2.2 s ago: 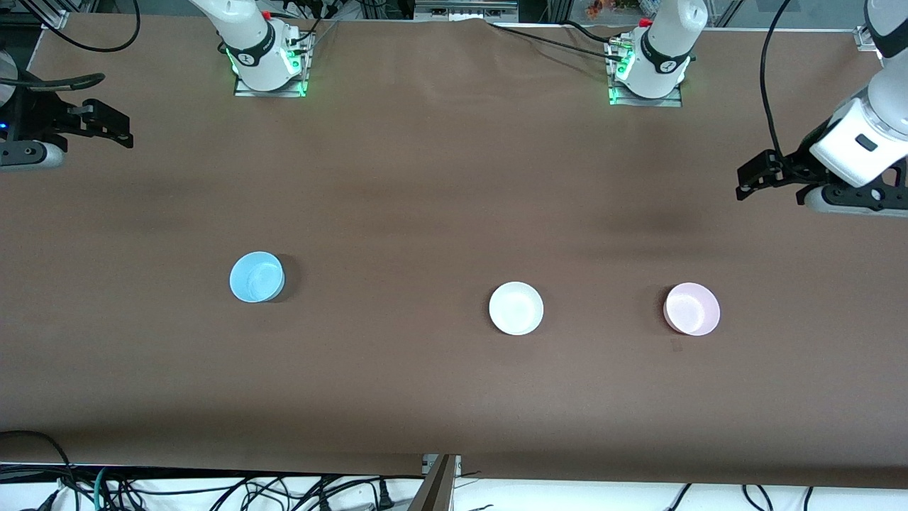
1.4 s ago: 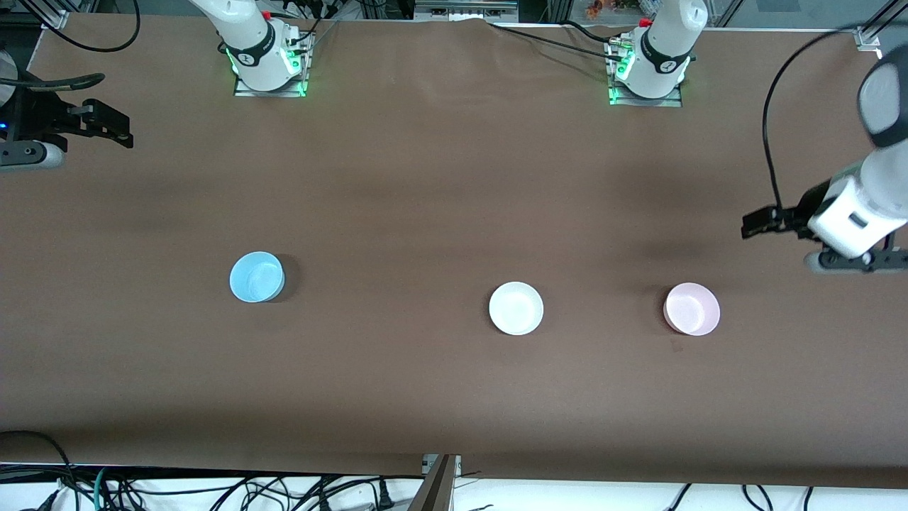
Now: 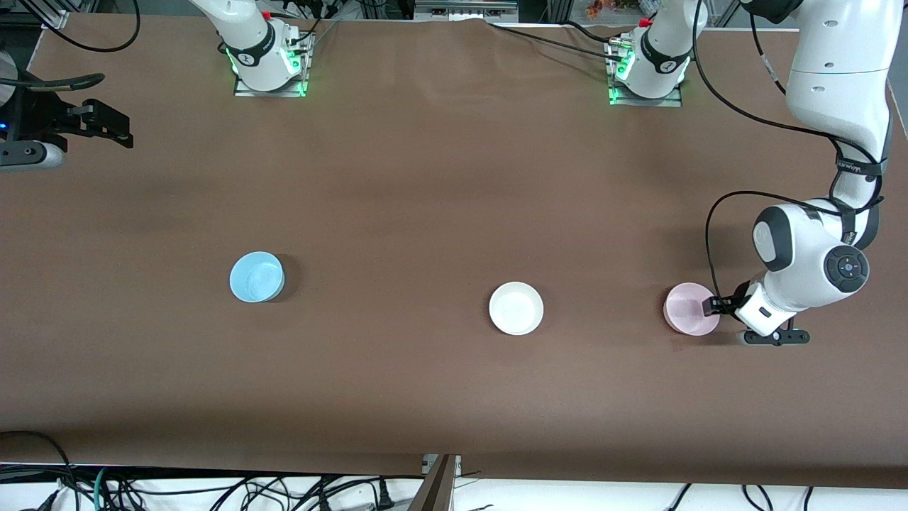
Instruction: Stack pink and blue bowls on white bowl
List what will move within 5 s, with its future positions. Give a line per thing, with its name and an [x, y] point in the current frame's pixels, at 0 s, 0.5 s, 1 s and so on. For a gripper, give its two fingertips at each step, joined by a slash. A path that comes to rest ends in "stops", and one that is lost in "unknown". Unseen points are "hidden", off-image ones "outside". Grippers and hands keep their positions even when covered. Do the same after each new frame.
pink bowl: [692, 308] [693, 310] [677, 318] [636, 323] [591, 318] [546, 313] [519, 309] stops
blue bowl: [257, 277] [257, 277] [257, 277] [257, 277] [257, 277] [257, 277] [257, 277] [257, 277] [260, 282] [271, 287] [318, 284]
robot's left gripper: [705, 313]/[731, 312] [710, 313]/[719, 313] [707, 317]/[708, 317] [648, 320]/[649, 320] [582, 310]/[582, 309] [544, 296]/[545, 296] [537, 299]/[538, 298] [537, 298]/[538, 298] [535, 299]/[536, 298] [529, 307]/[543, 296] [540, 309]/[542, 307]
robot's right gripper: [68, 146]/[128, 142] [68, 146]/[128, 142] [70, 148]/[130, 144] [77, 157]/[136, 153] [130, 193]/[183, 186] [165, 244]/[211, 237] [186, 277]/[227, 274] [202, 287]/[238, 286] [227, 287]/[240, 287] [240, 287]/[241, 287] [290, 285]/[291, 285]

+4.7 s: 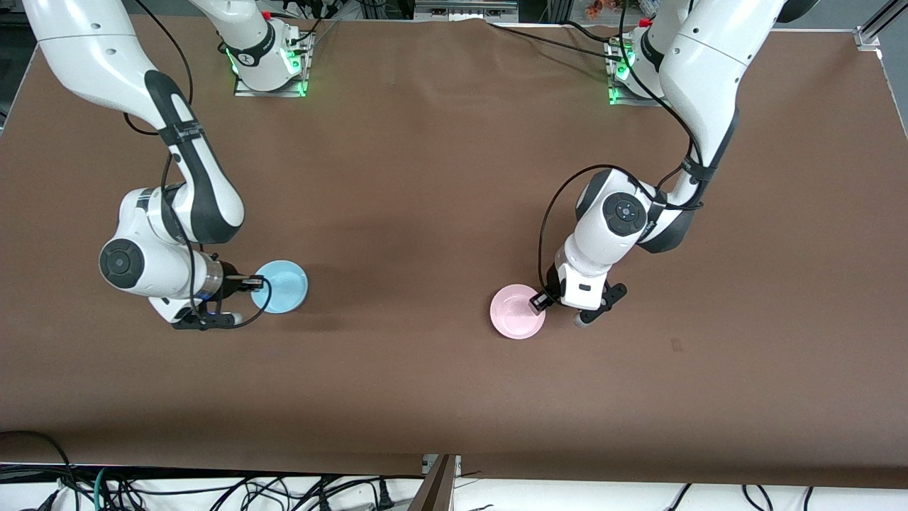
blue bowl: [279, 287] [355, 281] [402, 280] [441, 287] [480, 295] [510, 302] [513, 300] [515, 306] stops
robot's left gripper: [533, 311]/[546, 302] [541, 307]/[541, 307] [550, 314]/[550, 314] [611, 325]/[611, 325] [681, 309]/[681, 309] [739, 283]/[739, 283] [743, 252]/[744, 252] [734, 219]/[735, 219] [741, 190]/[741, 190] [751, 166]/[752, 166] [757, 172]/[776, 173]
robot's right gripper: [255, 288]/[256, 288] [330, 278]/[331, 279] [381, 272]/[382, 272] [418, 273]/[419, 273] [470, 287]/[471, 287] [488, 295]/[489, 295] [491, 294]/[492, 294] [490, 293]/[494, 294] [475, 287]/[502, 297] [405, 292]/[446, 297] [263, 282]/[310, 273]

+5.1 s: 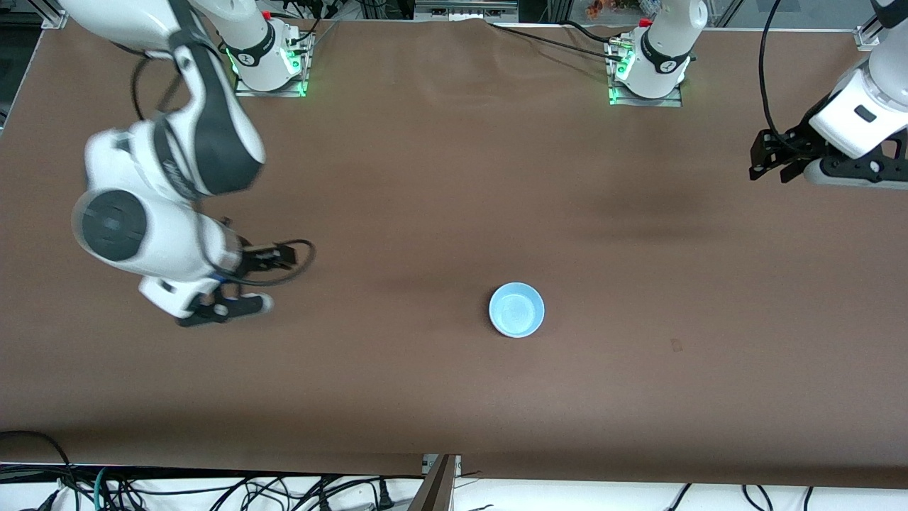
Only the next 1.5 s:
robot's left gripper: [752, 175]/[779, 177] [744, 202]/[799, 206] [741, 224]/[794, 229] [737, 240]/[789, 244]
robot's right gripper: [238, 275]/[287, 266] [128, 212]/[189, 207] [71, 169]/[133, 166] [75, 158]/[135, 158]

